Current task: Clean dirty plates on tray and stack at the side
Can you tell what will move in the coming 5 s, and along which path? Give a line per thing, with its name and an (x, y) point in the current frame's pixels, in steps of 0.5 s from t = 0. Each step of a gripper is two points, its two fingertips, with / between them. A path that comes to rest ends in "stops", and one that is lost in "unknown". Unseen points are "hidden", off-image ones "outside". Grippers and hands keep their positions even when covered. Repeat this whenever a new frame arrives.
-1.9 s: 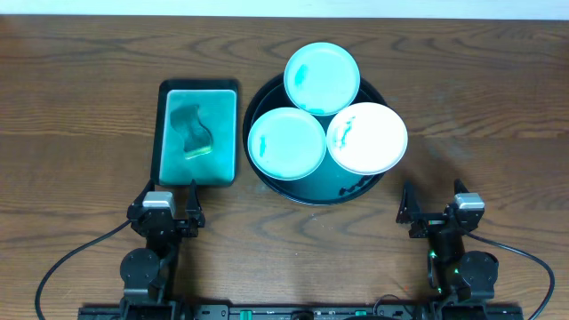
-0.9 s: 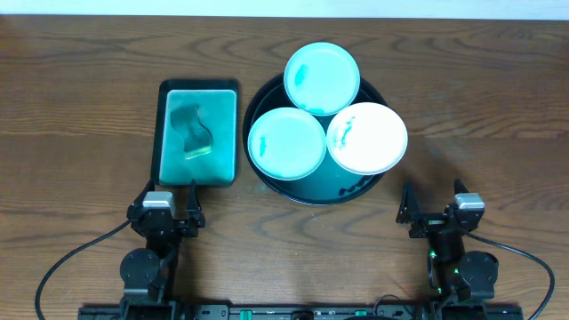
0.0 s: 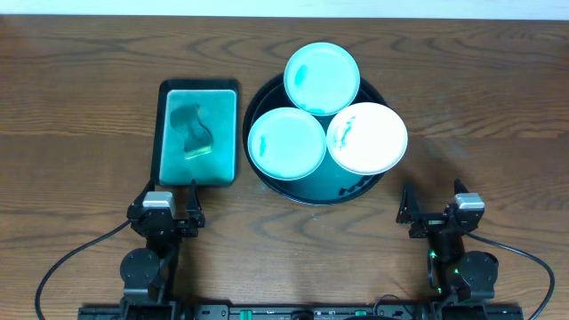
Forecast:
green and yellow sponge: (192, 131) (192, 131) (192, 131) (192, 131) (192, 131) (192, 131) (193, 131) (193, 131) (192, 128) (189, 119) (185, 109)
robot's left gripper: (154, 181)/(193, 182) (165, 172)/(205, 179) (152, 166)/(196, 174) (137, 120)/(182, 123) (165, 112)/(201, 107) (167, 125)/(197, 110) (171, 139)/(198, 123) (180, 138)/(203, 127) (186, 134)/(198, 129) (187, 123)/(189, 122) (178, 103)/(180, 102)

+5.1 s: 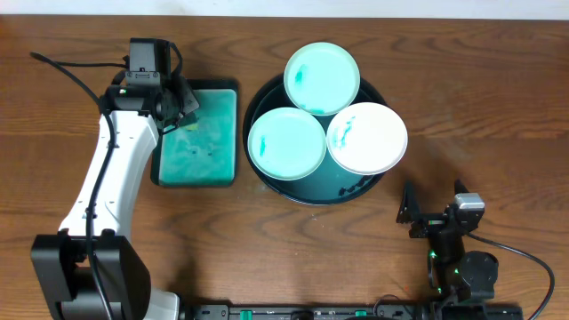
green and yellow sponge: (184, 107) (192, 130) (193, 132) (193, 135) (194, 137) (195, 140) (200, 137) (224, 114) (293, 142) stops
robot's left gripper: (177, 103)/(180, 101) (190, 135)/(193, 134) (178, 107)/(181, 105) (188, 133)/(190, 132) (189, 118)/(192, 117) (181, 107)/(184, 106) (189, 136)/(192, 135) (234, 113)/(237, 112) (297, 139)/(300, 139) (275, 142)/(302, 138) (234, 104)/(267, 94)

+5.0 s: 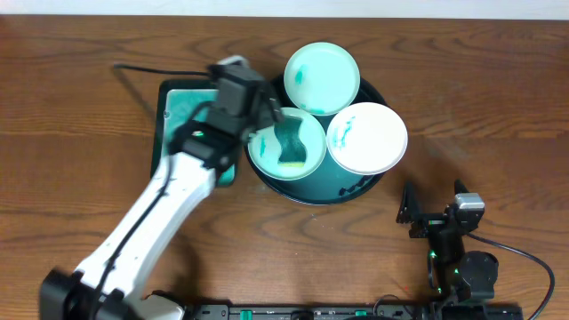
robot's left gripper: (234, 104)/(267, 94) (174, 117)/(206, 100) (174, 118)/(206, 100) stops
robot's right gripper: (408, 181)/(454, 180) (404, 180)/(447, 177) (444, 171)/(498, 158) (390, 81)/(435, 70) (322, 104)/(340, 102) (308, 116)/(330, 113) (303, 128)/(325, 125) (302, 136)/(325, 132) (305, 140)/(327, 137) (301, 119)/(325, 115) (297, 136)/(320, 131)

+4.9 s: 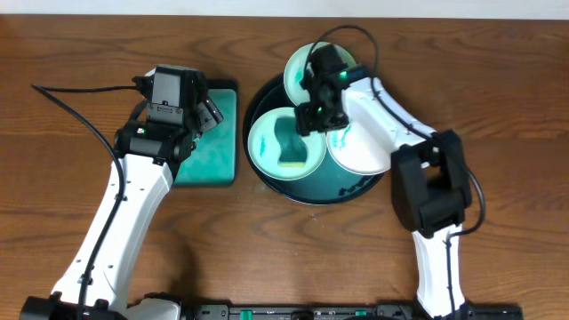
green and yellow sponge: (290, 141) (292, 144) (291, 143) (292, 143) (294, 144) (293, 144) (293, 144) (294, 144) (289, 145) (283, 143) (276, 131)
robot's left gripper: (173, 122)/(206, 104) (173, 122)/(206, 105) (201, 122)/(228, 112) (266, 127)/(289, 125) (278, 139)/(298, 137) (279, 139)/(293, 137) (274, 142)/(295, 139) (284, 140)/(298, 138) (288, 143)/(292, 142) (263, 144)/(264, 144) (276, 126)/(278, 126)
robot's right gripper: (297, 131)/(320, 127) (307, 151)/(331, 148) (318, 145)/(324, 144) (323, 142)/(323, 142) stops

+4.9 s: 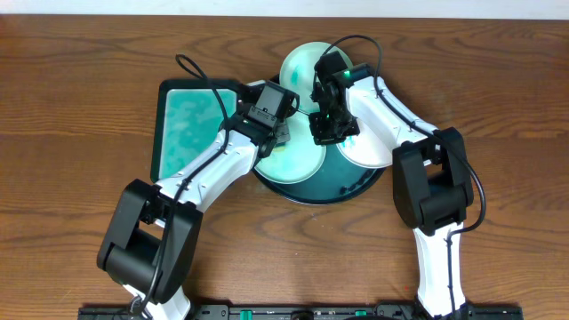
green and yellow sponge: (276, 130) (276, 136) (275, 135) (282, 135) (275, 141) (245, 132) (215, 123) (198, 121) (200, 130) (200, 134) (199, 134)
mint green plate: (287, 147) (287, 147) (286, 148) (286, 149) (286, 149) (285, 146) (283, 143) (288, 136) (301, 122) (309, 108) (311, 100)
robot's left gripper: (266, 125)/(268, 124) (279, 140)/(280, 140) (254, 131)/(256, 131) (288, 127)/(289, 127) (268, 141)/(270, 141) (251, 116)/(253, 115) (189, 112)/(191, 111) (188, 123)/(190, 122) (188, 127)/(193, 124) (181, 129)/(200, 121) (130, 134)/(148, 121)
robot's right gripper: (322, 143)/(322, 143) (323, 143)/(323, 143) (321, 144)/(321, 144) (322, 145)/(322, 145) (322, 145)/(322, 145) (320, 144)/(320, 144) (317, 131)/(317, 131) (318, 120)/(318, 120) (332, 100)/(332, 100) (324, 89)/(324, 89) (321, 78)/(321, 78)

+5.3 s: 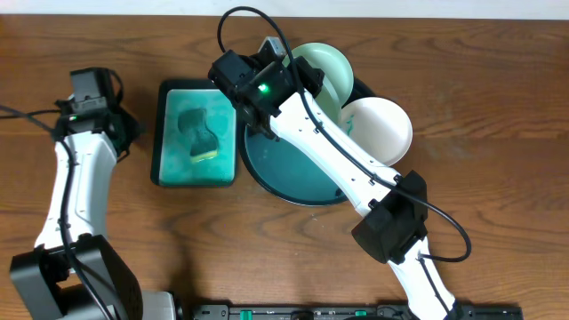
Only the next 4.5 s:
mint green plate: (311, 99) (298, 96) (293, 103) (359, 65) (418, 50) (441, 66) (454, 89) stops
robot's left gripper: (107, 145)/(124, 129) (98, 151)/(116, 132) (99, 152)/(117, 133) (103, 151)/(120, 132) (139, 141)/(156, 124) (161, 137)/(180, 122) (164, 136)/(183, 122) stops
robot's right gripper: (321, 73)/(321, 73) (305, 79)/(305, 79) (326, 80)/(326, 80) (401, 60)/(401, 60) (461, 60)/(461, 60) (479, 87)/(479, 87) (482, 107)/(486, 112) (482, 57)/(502, 71) (344, 46)/(372, 43) (333, 72)/(358, 67)

